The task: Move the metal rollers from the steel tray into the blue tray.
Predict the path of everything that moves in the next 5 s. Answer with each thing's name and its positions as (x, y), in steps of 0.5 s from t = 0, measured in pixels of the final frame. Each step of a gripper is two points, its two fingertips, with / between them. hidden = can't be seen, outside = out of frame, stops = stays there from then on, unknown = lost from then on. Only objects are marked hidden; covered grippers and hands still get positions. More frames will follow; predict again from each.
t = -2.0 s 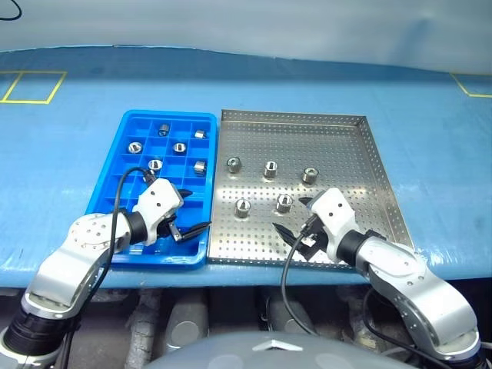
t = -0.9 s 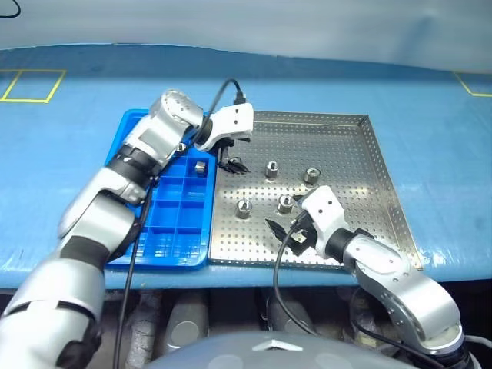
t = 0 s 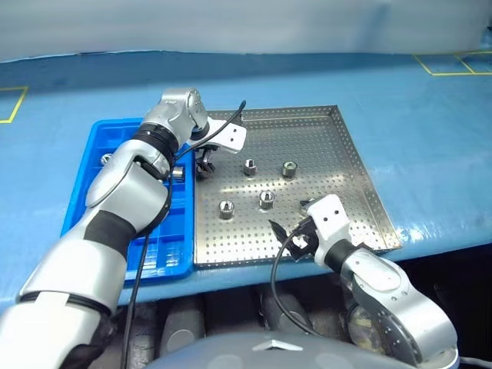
metal roller: (204, 167) (198, 158) (188, 151) (179, 144) (126, 175) (124, 177) (130, 180) (137, 179) hidden hidden (108, 193)
metal roller: (249, 167) (244, 166) (248, 166) (251, 167) (276, 170) (278, 170) (276, 170) (279, 170) (269, 169) (259, 168) (258, 166)
metal roller: (289, 169) (283, 168) (287, 169) (291, 170) (316, 178) (318, 179) (315, 178) (318, 178) (308, 175) (298, 171) (296, 171)
metal roller: (311, 206) (304, 204) hidden hidden (338, 221) (335, 219) (332, 218) (336, 219) hidden hidden hidden
metal roller: (266, 199) (261, 198) (265, 199) (268, 200) (289, 204) (291, 205) (289, 204) (291, 204) (282, 202) (274, 201) (272, 200)
left gripper: (210, 160)/(206, 175) (202, 152)/(199, 165) (192, 145)/(190, 159) (182, 138)/(181, 152) (129, 169)/(131, 184) (127, 171)/(126, 187) (132, 167)/(132, 192) (162, 150)/(170, 176) (202, 166)/(199, 194) (241, 181)/(228, 213) (239, 194)/(231, 215)
right gripper: (268, 220)/(299, 202) (269, 218)/(301, 202) (260, 211)/(291, 194) (250, 204)/(281, 186) (215, 199)/(242, 175) (205, 209)/(230, 182) (204, 212)/(229, 185) (214, 211)/(240, 185) (236, 220)/(263, 196) (258, 229)/(287, 208) (256, 225)/(284, 204)

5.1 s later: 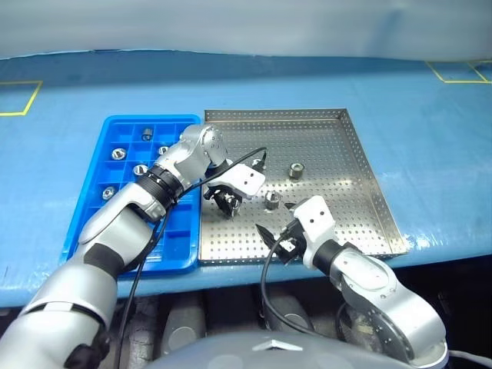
metal roller: (108, 193) (108, 193) (117, 188) (137, 177) (136, 177) (134, 178) (133, 179) (130, 181) (121, 185) (114, 189) (113, 190)
metal roller: (232, 204) (237, 190) (171, 165) (119, 210) (109, 226) (105, 230) (109, 232) (114, 233) hidden (97, 248) (95, 248)
metal roller: (258, 166) (256, 167) (264, 168) (282, 171) (282, 171) (279, 171) (279, 170) (275, 170) (267, 169) (261, 168) (256, 140)
metal roller: (296, 171) (295, 170) (304, 174) (322, 181) (322, 180) (319, 179) (319, 179) (315, 178) (307, 174) (301, 172) (300, 171)
metal roller: hidden hidden (322, 213) (337, 222) (336, 222) (334, 221) (334, 220) (332, 218) (328, 214) hidden (320, 211)
metal roller: (271, 200) (271, 199) hidden (294, 206) (293, 206) (291, 205) (291, 205) (288, 204) (281, 202) (276, 201) (275, 201)
left gripper: (239, 197)/(231, 215) (242, 184)/(237, 200) (175, 158)/(174, 173) (125, 204)/(127, 220) (116, 219)/(115, 234) (112, 223)/(111, 238) (139, 194)/(140, 222) (212, 145)/(218, 181) (263, 140)/(269, 165) (268, 160)/(269, 178) (260, 133)/(261, 149)
right gripper: (255, 224)/(284, 204) (250, 220)/(278, 198) (212, 211)/(237, 184) (184, 227)/(203, 192) (183, 229)/(204, 195) (190, 226)/(211, 194) (191, 222)/(214, 191) (221, 224)/(247, 198) (257, 231)/(285, 211) (257, 227)/(285, 208) (249, 220)/(278, 200)

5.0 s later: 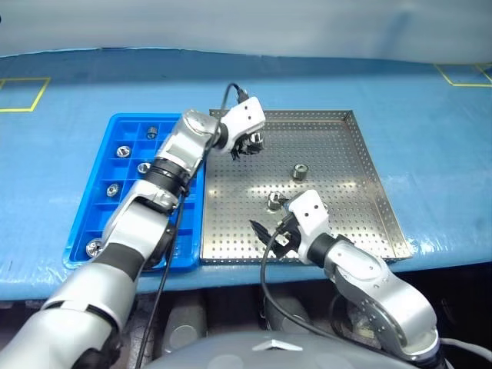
metal roller: (113, 190) (123, 184) hidden hidden hidden (124, 187) (123, 187) (125, 187) (121, 188) (132, 183) (144, 177)
metal roller: (95, 248) (105, 240) (109, 235) (113, 234) (116, 234) (104, 244) (104, 243) (105, 243) (103, 245) hidden (121, 229)
metal roller: (256, 140) (185, 171) (145, 194) (148, 207) (155, 209) hidden (141, 218) (142, 218) (140, 219) (148, 213) (158, 208)
metal roller: (300, 171) (310, 175) (314, 178) (316, 177) (318, 177) (305, 173) (303, 171) (304, 174) (276, 148) (204, 157) (178, 182)
metal roller: (320, 211) (327, 215) (331, 218) (332, 218) (334, 217) (322, 209) (322, 209) (323, 211) (321, 210) hidden hidden
metal roller: (275, 201) (284, 203) (287, 204) (289, 204) (291, 204) (279, 200) (278, 200) (280, 201) (278, 201) (284, 201) hidden
left gripper: (260, 133)/(261, 149) (188, 164)/(191, 181) (148, 188)/(151, 206) (160, 187)/(164, 211) (195, 171)/(204, 201) (260, 169)/(277, 196) (267, 189)/(282, 217) (264, 191)/(279, 218) (258, 195)/(274, 224) (236, 192)/(252, 221) (232, 204)/(246, 236)
right gripper: (249, 220)/(278, 200) (208, 223)/(231, 194) (203, 228)/(225, 198) (206, 225)/(228, 196) (226, 217)/(249, 191) (286, 189)/(308, 172) (294, 173)/(304, 161) (296, 178)/(304, 166) (268, 155)/(277, 141) (198, 166)/(205, 149) (173, 190)/(180, 174)

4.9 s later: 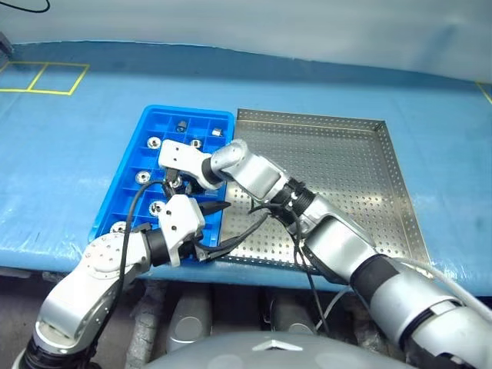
metal roller: (143, 178) (147, 175) (146, 175) (147, 174) (137, 180) (129, 183) (128, 183) (128, 183) (131, 181) (141, 176) (141, 176)
metal roller: (120, 230) (123, 227) (122, 227) (123, 226) (114, 234) (107, 239) (107, 239) (107, 239) hidden (118, 230) (118, 229)
metal roller: (158, 208) (160, 206) (157, 206) (159, 205) (150, 211) (144, 214) (143, 214) (143, 214) hidden (153, 208) (154, 208)
metal roller: (177, 183) (183, 181) (186, 179) (191, 181) (183, 185) (175, 186) (175, 185) (175, 185) hidden (186, 182) (187, 182)
metal roller: hidden hidden hidden hidden (335, 220) (330, 216) (330, 215) (327, 211) (235, 144) (203, 184) (203, 208)
left gripper: (231, 204)/(245, 236) (233, 206)/(250, 237) (238, 207)/(254, 240) (243, 209)/(259, 244) (250, 214)/(261, 248) (255, 217)/(264, 251) (256, 216)/(266, 250) (257, 215)/(267, 249) (214, 179)/(231, 205) (216, 215)/(226, 255) (218, 224)/(230, 261)
right gripper: (172, 191)/(178, 175) (178, 189)/(184, 173) (180, 189)/(188, 168) (208, 183)/(219, 159) (310, 186)/(325, 165) (321, 217)/(338, 202) (321, 222)/(332, 208) (320, 218)/(330, 204) (228, 151)/(238, 136) (196, 191)/(204, 176) (195, 214)/(204, 199)

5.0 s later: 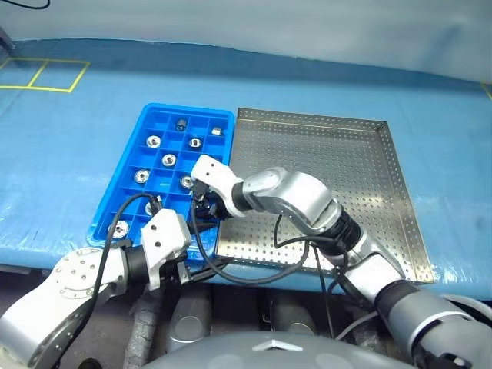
metal roller: (141, 176) (148, 174) (144, 175) (131, 181) (131, 182) (131, 181) hidden (158, 169) (167, 166) (168, 166) hidden
metal roller: (118, 229) (124, 225) (121, 228) (109, 236) (108, 237) hidden hidden (133, 219) (140, 214) (141, 214) hidden
metal roller: (154, 208) (159, 205) (155, 207) (145, 213) (145, 214) (145, 213) hidden (168, 201) (176, 198) (175, 198) (164, 203)
metal roller: (187, 182) hidden (189, 181) (178, 184) (177, 184) (178, 184) (178, 184) hidden (210, 176) (209, 177) (198, 179)
metal roller: (203, 208) (206, 211) (202, 214) (193, 216) (191, 216) hidden (195, 216) (210, 211) hidden hidden (208, 211)
metal roller: hidden hidden (296, 207) (286, 203) (286, 201) (281, 196) (255, 178) (189, 190) (180, 214) (190, 227) (181, 233)
left gripper: (218, 224)/(230, 261) (220, 229)/(236, 262) (211, 210)/(231, 239) (220, 217)/(234, 249) (225, 214)/(238, 248) (227, 195)/(244, 225) (177, 176)/(201, 197) (145, 212)/(175, 230) (140, 222)/(171, 239) (155, 205)/(184, 226) (190, 160)/(212, 186)
right gripper: (195, 214)/(204, 199) (194, 218)/(205, 194) (241, 177)/(260, 153) (278, 215)/(291, 193) (277, 211)/(289, 193) (273, 203)/(284, 188) (247, 184)/(257, 170) (184, 199)/(191, 182) (175, 224)/(182, 205) (192, 227)/(202, 205) (233, 188)/(252, 165)

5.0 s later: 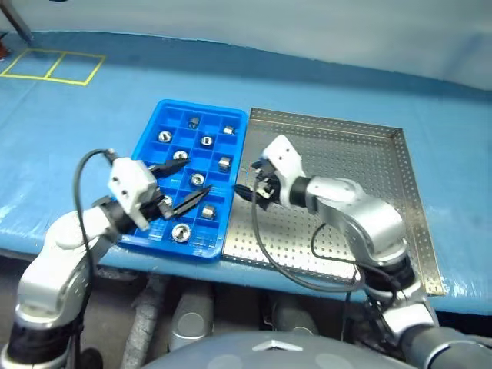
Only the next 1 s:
metal roller: (198, 179) (172, 186) hidden
metal roller: (208, 211) (185, 219) (187, 218)
metal roller: (181, 233) (160, 244) (160, 244)
left gripper: (190, 160)/(212, 186) (237, 166)/(253, 192) (219, 179)/(236, 201)
right gripper: (233, 188)/(252, 165) (294, 193)/(325, 182) (278, 196)/(307, 181)

